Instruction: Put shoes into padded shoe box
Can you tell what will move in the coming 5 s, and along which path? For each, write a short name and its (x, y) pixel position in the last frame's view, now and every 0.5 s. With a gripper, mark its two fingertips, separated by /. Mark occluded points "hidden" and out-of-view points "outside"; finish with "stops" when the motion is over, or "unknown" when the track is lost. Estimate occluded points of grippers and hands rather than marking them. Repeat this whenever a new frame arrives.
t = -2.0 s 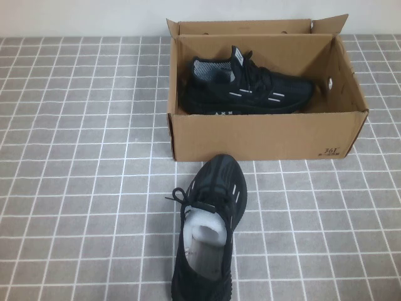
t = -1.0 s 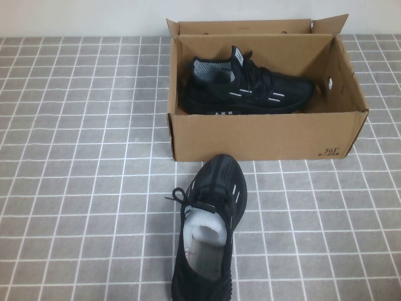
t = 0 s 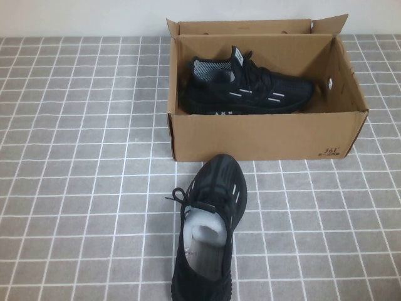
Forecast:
black knit sneaker: (209, 230) (209, 230) (209, 230) (209, 230) (209, 230) (209, 230) (209, 230) (209, 230) (209, 230) (243, 182) (286, 123)
robot's left gripper: outside outside outside outside (60, 157)/(60, 157) (166, 176)/(167, 176) (201, 181)/(210, 211) (208, 183)/(217, 212) (212, 199)/(220, 220) (228, 196)/(228, 197) (292, 88)/(293, 88)

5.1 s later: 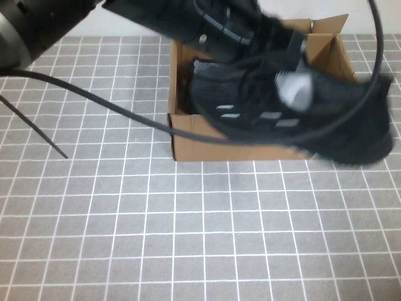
black knit sneaker: (294, 111) (279, 36) (283, 64) (281, 71) (279, 79) (275, 87) (269, 97) (266, 103) stops
robot's left gripper: (301, 53)/(302, 53) outside (296, 18)/(297, 18) (296, 36)/(296, 36) (297, 41)/(297, 40) (294, 59)/(294, 58) (294, 66)/(296, 66) (283, 39)/(307, 36) (226, 81)/(226, 81) (222, 81)/(222, 81) (185, 0)/(185, 0)

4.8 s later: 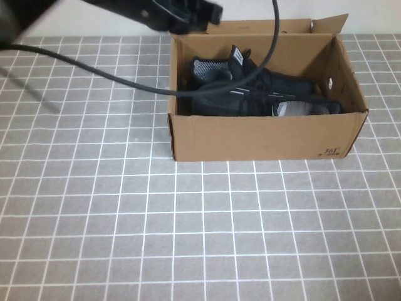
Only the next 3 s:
robot's left gripper: (212, 18)/(212, 18) (113, 41)/(114, 41) outside outside outside outside outside

